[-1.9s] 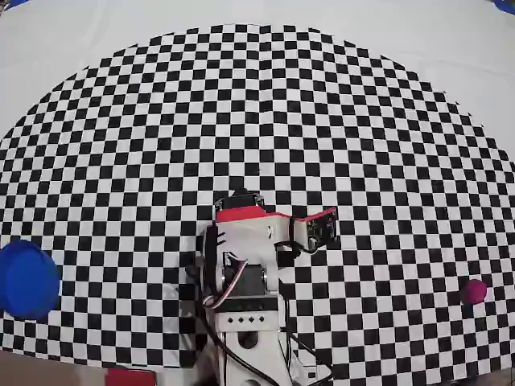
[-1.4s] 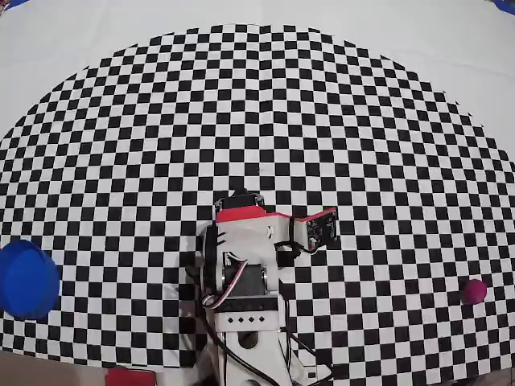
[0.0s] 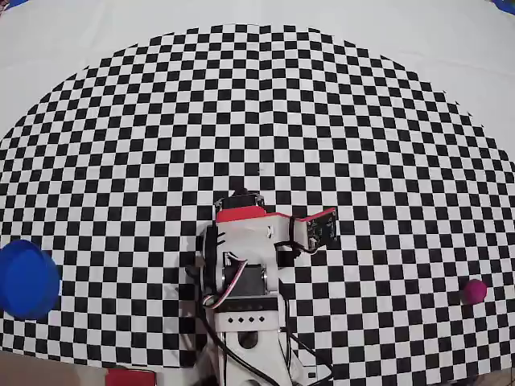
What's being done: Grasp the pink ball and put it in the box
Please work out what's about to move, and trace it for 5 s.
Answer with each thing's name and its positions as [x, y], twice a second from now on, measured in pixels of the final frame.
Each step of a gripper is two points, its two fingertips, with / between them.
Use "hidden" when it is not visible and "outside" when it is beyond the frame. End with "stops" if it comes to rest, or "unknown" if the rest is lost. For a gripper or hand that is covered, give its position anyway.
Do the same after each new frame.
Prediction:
gripper: [250, 173]/[250, 173] [250, 173]/[250, 173] [248, 173]/[248, 173] [248, 173]/[248, 173] [248, 173]/[248, 173] [248, 173]/[248, 173] [252, 160]/[250, 154] [266, 123]/[251, 99] [277, 110]/[239, 101] [288, 100]/[247, 98] [309, 105]/[269, 99]

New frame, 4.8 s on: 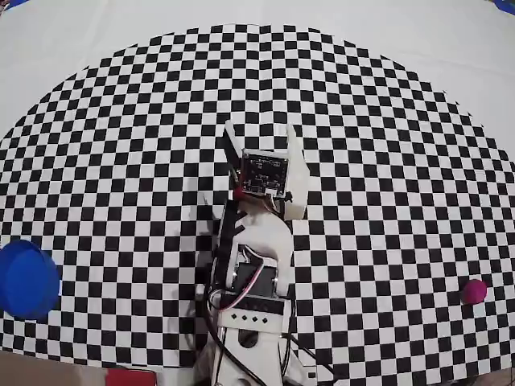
gripper: [294, 101]/[253, 98] [340, 114]/[301, 103] [368, 125]/[330, 110] [419, 160]/[387, 137] [461, 208]/[436, 176] [486, 254]/[469, 218] [495, 286]/[484, 248] [496, 296]/[487, 258] [495, 298]/[486, 261] [494, 301]/[486, 267] [493, 303]/[485, 270]

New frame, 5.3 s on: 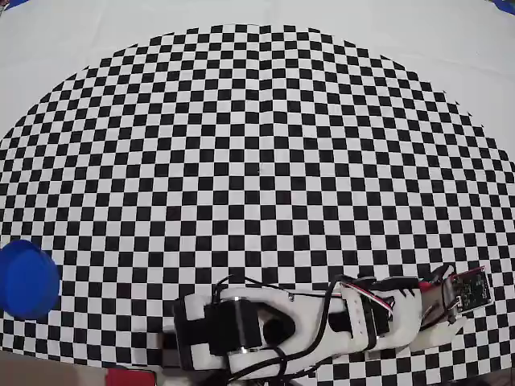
gripper: [497, 302]/[489, 269] [503, 301]/[495, 269] [509, 299]/[501, 269] [512, 292]/[505, 264] outside/[508, 264] outside/[510, 267] outside/[510, 270] outside/[513, 268] stops

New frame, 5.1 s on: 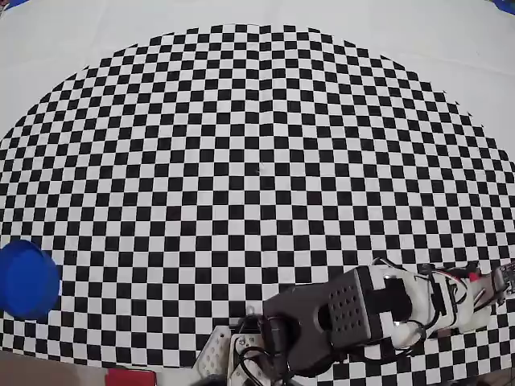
pink ball: hidden hidden hidden hidden hidden hidden hidden hidden hidden [486, 302] [485, 286]
gripper: outside/[512, 265] [513, 294]/[508, 268] [513, 295]/[507, 268] [513, 294]/[512, 284] [513, 294]/[512, 284] outside outside outside outside outside outside

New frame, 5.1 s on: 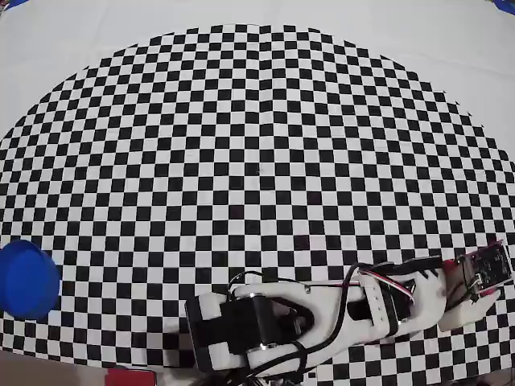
pink ball: [484, 282] [459, 226] [422, 185] [361, 161] [294, 141] [229, 126] [174, 136] [138, 151] [113, 167] [89, 188] [68, 212]
gripper: outside [500, 204]/[492, 192] [458, 156]/[447, 146] [395, 110]/[382, 104] [303, 88]/[287, 86] [246, 86]/[231, 88] [175, 97]/[161, 103] [133, 115]/[120, 123] [104, 131]/[92, 141] [77, 154]/[67, 165] [50, 180]/[42, 192]

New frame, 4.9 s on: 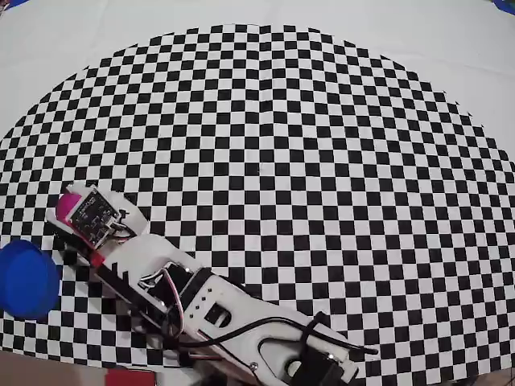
pink ball: [70, 207] [59, 233] hidden hidden hidden hidden hidden hidden hidden hidden hidden
gripper: [54, 174]/[45, 187] [36, 205]/[29, 219] [22, 228]/[17, 241] [14, 234]/[10, 247] [10, 235]/[7, 248] [10, 236]/[7, 249] [7, 235]/[4, 247] [12, 239]/[9, 251] [8, 237]/[5, 248] [10, 239]/[7, 250] [14, 239]/[11, 251]

